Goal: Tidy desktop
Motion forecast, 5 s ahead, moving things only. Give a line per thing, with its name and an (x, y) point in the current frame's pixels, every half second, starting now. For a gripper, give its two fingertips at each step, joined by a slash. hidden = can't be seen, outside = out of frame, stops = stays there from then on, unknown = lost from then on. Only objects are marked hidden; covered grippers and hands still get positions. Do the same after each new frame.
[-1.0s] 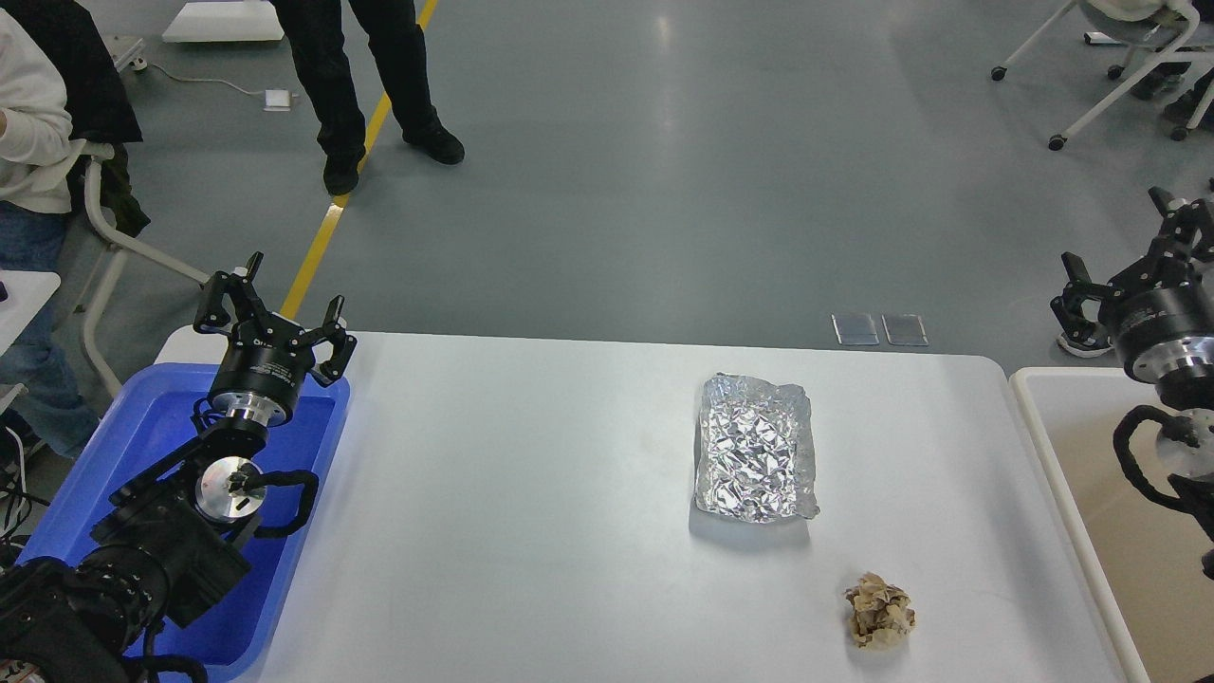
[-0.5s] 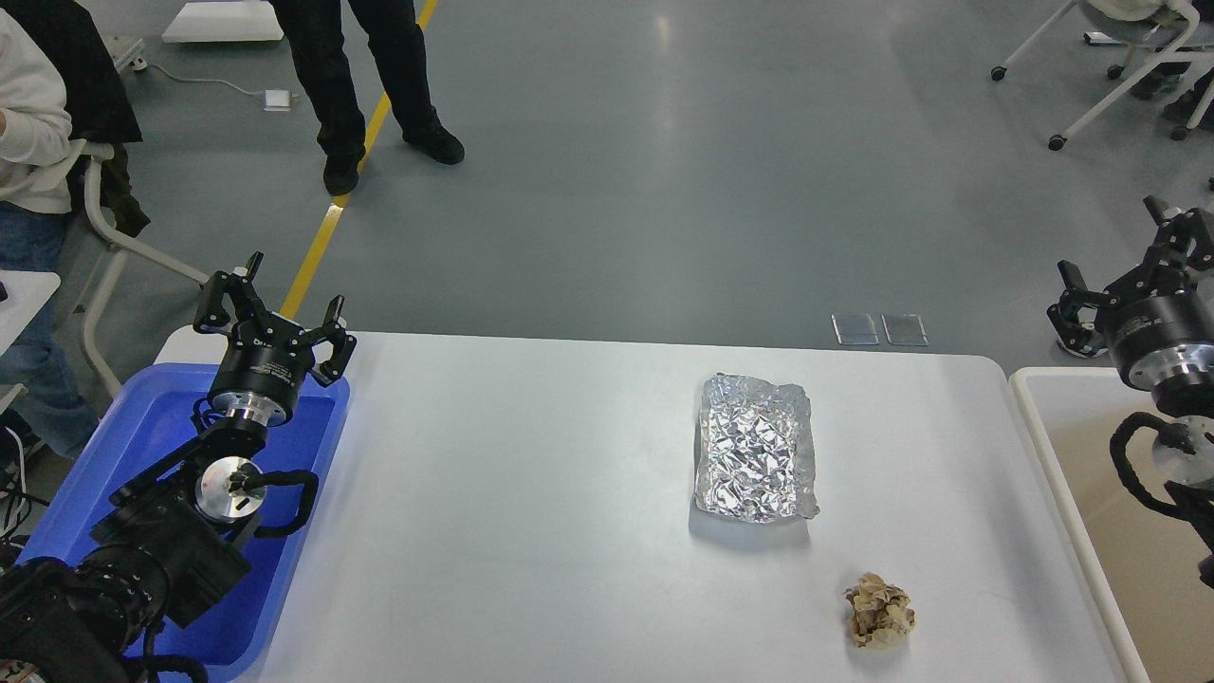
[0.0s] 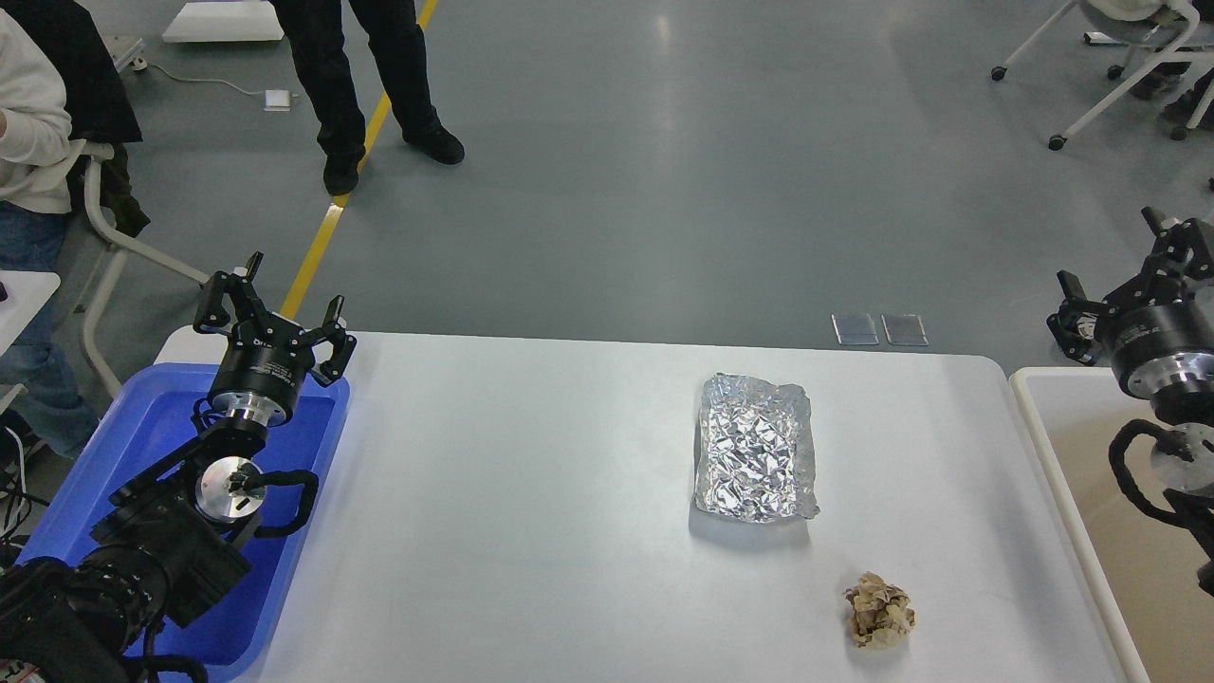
crinkled aluminum foil tray: (755, 450) (755, 450) (755, 450) (755, 450) (755, 450) (755, 450) (755, 450) (755, 450) (763, 452) (774, 390) (884, 308)
robot's right gripper: (1162, 213)/(1083, 269) (1137, 225)/(1067, 283) (1066, 189)/(1042, 258) (857, 216)/(903, 252) (742, 369)/(801, 369) (747, 423)/(803, 422) (762, 437)/(812, 436) (789, 445)/(789, 445) (791, 456)/(791, 456) (804, 400)/(804, 400) (878, 262)/(878, 262)

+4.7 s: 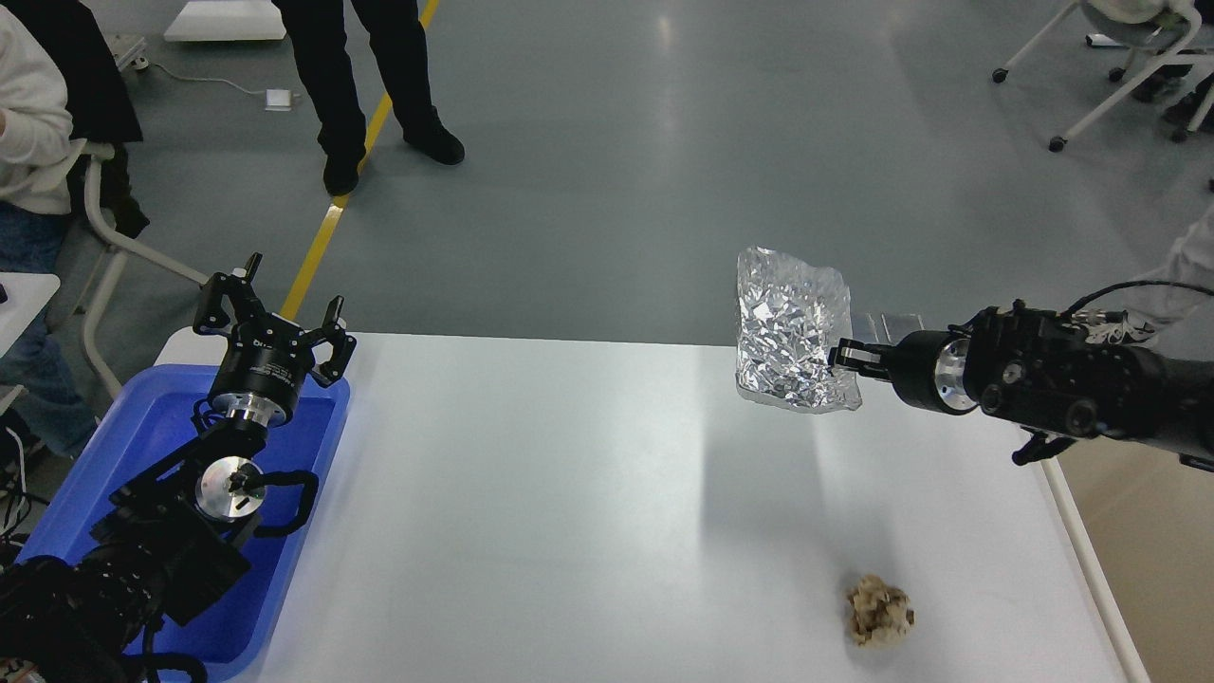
crinkled aluminum foil tray: (795, 332) (952, 290) (1109, 247) (1195, 224) hidden (1185, 495) (1152, 530) hidden hidden hidden hidden
robot's right gripper: (825, 343)/(825, 343) (932, 210)/(932, 210) (1130, 186)/(1130, 186) outside outside outside outside outside outside outside/(1199, 58) (1167, 25)/(1078, 102)

